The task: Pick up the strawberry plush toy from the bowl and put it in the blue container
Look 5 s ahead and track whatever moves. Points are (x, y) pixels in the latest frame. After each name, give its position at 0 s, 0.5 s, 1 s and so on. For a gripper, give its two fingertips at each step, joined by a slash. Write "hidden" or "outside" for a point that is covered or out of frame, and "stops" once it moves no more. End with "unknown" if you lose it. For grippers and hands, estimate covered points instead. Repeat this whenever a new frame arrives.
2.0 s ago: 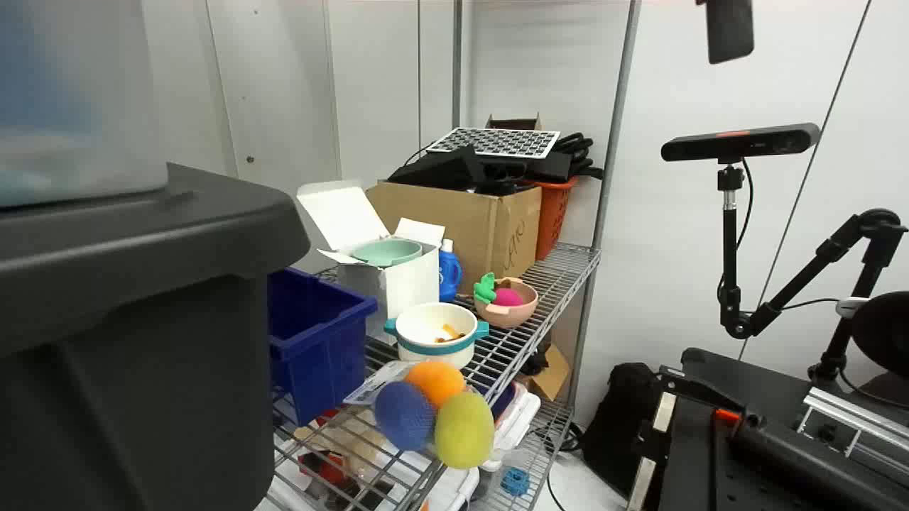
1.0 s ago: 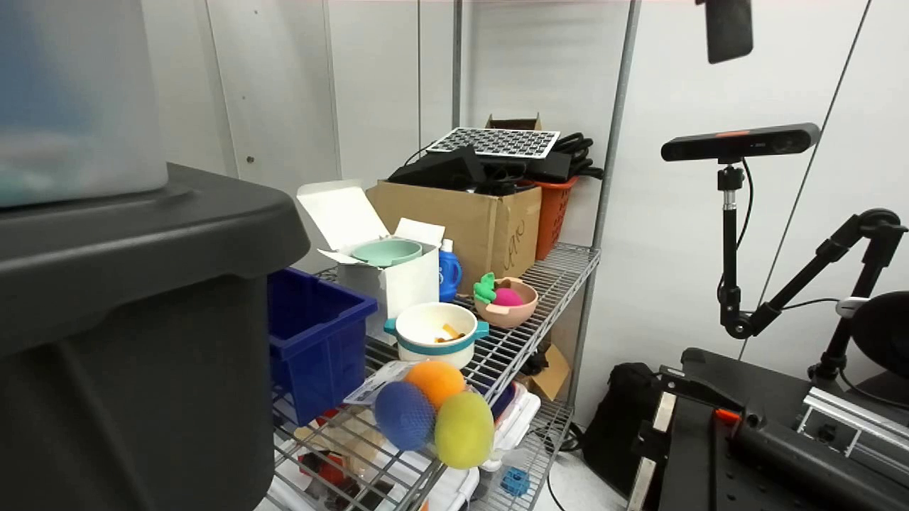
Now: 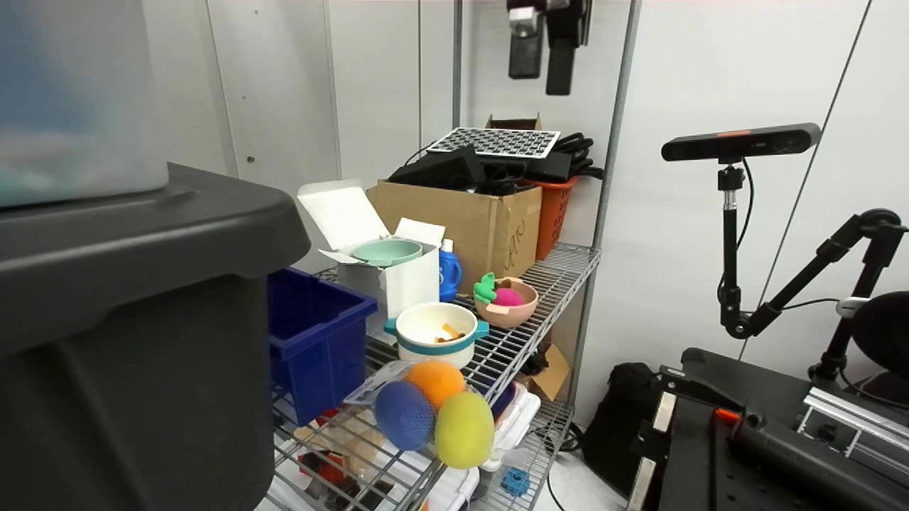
gripper: (559, 94)/(528, 80) (496, 112)/(463, 121) (492, 143)/(462, 158) (524, 175)/(497, 193) (534, 205)/(507, 224) (525, 232)/(499, 253) (523, 237)/(496, 259) (532, 239)/(504, 261) (539, 251)/(512, 272) (535, 266)/(507, 287) (529, 268)/(501, 289)

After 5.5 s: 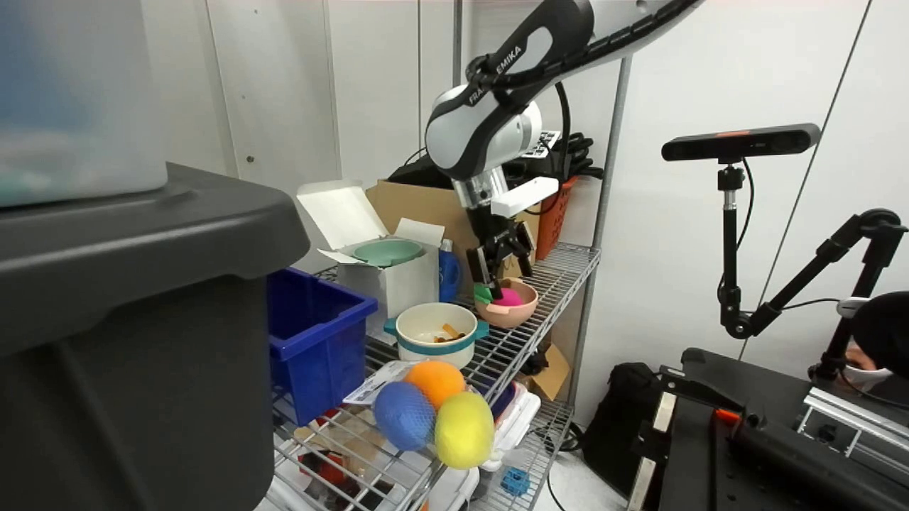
pink and green strawberry plush: (500, 297) (508, 296) (510, 293) (496, 279) (474, 257) (452, 236) (423, 219) (371, 224) (342, 233) (314, 298) (304, 325)
gripper: (528, 276)/(500, 297) (526, 289)/(508, 304) (518, 293)/(514, 297) (509, 286)/(506, 288) (486, 260)/(482, 262) (458, 232)/(454, 234) (432, 213)/(428, 214) (381, 219)/(375, 220) (352, 228)/(345, 229) (359, 234)/(325, 239) (368, 224)/(314, 231)

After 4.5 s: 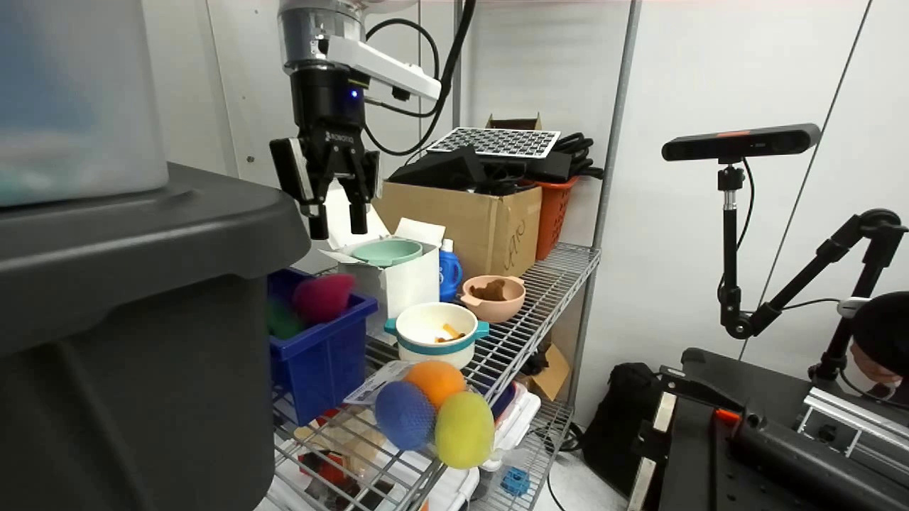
pink and green strawberry plush: (313, 302) (304, 325) stops
gripper: (359, 234)/(324, 239) (370, 224)/(316, 230) (429, 214)/(386, 220) (474, 209)/(436, 215) (499, 220)/(464, 228) (513, 233)/(482, 244) (513, 240)/(482, 252) (512, 239)/(481, 252) (516, 220)/(485, 231) (542, 188)/(513, 195) (573, 177)/(546, 181)

